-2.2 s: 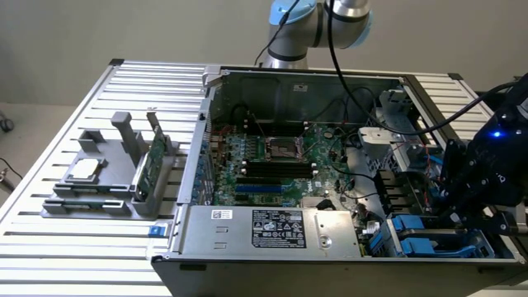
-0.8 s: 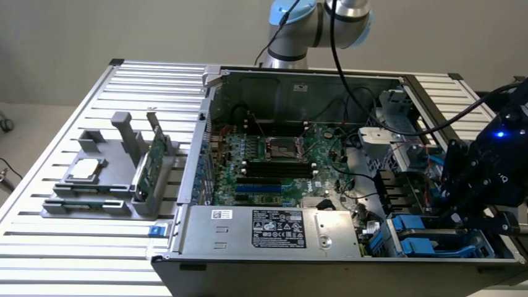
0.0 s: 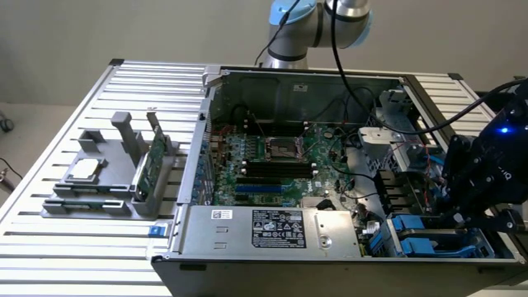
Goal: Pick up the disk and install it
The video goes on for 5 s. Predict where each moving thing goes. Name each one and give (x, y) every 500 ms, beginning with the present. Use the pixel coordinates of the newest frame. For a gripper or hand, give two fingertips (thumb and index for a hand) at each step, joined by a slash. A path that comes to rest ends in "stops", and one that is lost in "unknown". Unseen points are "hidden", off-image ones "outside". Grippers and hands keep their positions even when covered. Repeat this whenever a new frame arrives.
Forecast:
gripper: (443, 225)/(438, 215) (447, 221)/(442, 210) (447, 220)/(443, 211) (446, 215)/(446, 215) (447, 216)/(446, 215) (446, 216)/(446, 216) (446, 217)/(446, 217) (446, 218)/(445, 218) (445, 219)/(445, 219) (448, 217)/(448, 216) (456, 210)/(455, 210)

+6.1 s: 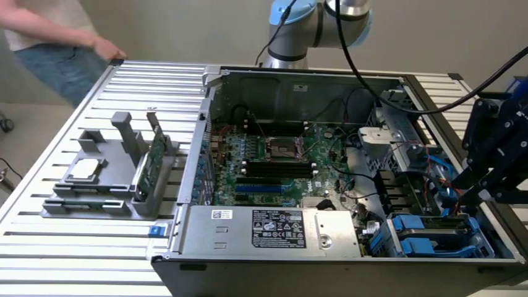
human hand on the left: (125, 55)/(121, 60) (191, 58)/(187, 63) (232, 55)/(226, 60) (257, 47)/(249, 52) outside (496, 64)/(482, 68) outside outside outside outside outside
human hand on the right: outside (216, 34)/(222, 37) outside outside (432, 28)/(432, 33) (493, 17)/(498, 21) outside outside outside outside outside
gripper: (464, 204)/(459, 194) (454, 206)/(447, 191) (451, 206)/(444, 191) (450, 207)/(444, 192) (450, 208)/(443, 193) (448, 209)/(442, 194) (446, 208)/(440, 194) (442, 204)/(440, 198) (442, 204)/(440, 200) (442, 208)/(440, 204) (441, 211)/(439, 206)

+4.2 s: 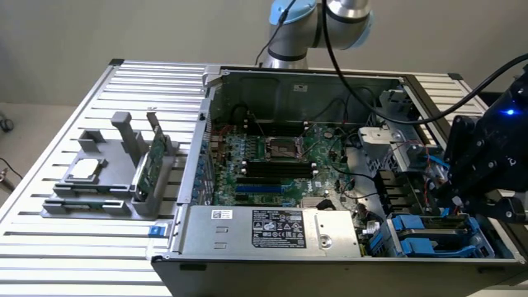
gripper: (442, 206)/(440, 201) (441, 209)/(439, 205) (440, 212)/(438, 207) (438, 214)/(437, 209) (437, 216)/(435, 211) (437, 218)/(435, 213) stops

